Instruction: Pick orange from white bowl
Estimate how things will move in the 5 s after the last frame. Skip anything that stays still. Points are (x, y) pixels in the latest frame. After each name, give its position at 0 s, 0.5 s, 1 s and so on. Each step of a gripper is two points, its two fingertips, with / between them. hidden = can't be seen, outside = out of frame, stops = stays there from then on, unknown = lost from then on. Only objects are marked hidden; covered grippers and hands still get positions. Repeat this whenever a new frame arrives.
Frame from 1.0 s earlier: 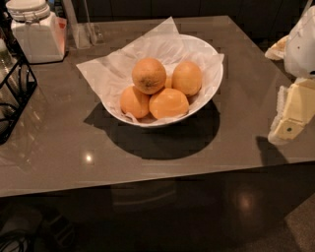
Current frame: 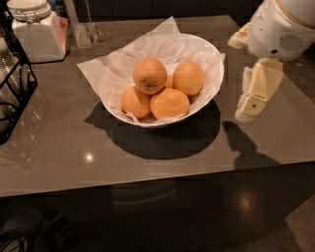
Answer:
robot gripper: (241, 118)/(230, 44) (207, 104)/(193, 39) (181, 95)/(165, 38) (180, 94)/(166, 37) (176, 94)/(166, 39) (170, 92)/(163, 41) (163, 93)/(159, 45) (155, 93)/(153, 52) (148, 91)/(149, 55) (145, 89)/(148, 58) (144, 89)/(147, 59)

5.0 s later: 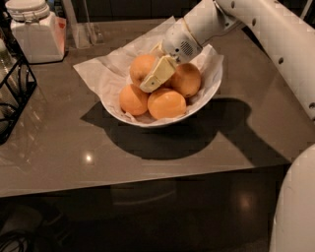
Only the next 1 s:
orange: (147, 72) (147, 70) (151, 66)
robot gripper: (144, 89)/(147, 59) (145, 89)/(148, 56) (148, 89)/(151, 49)

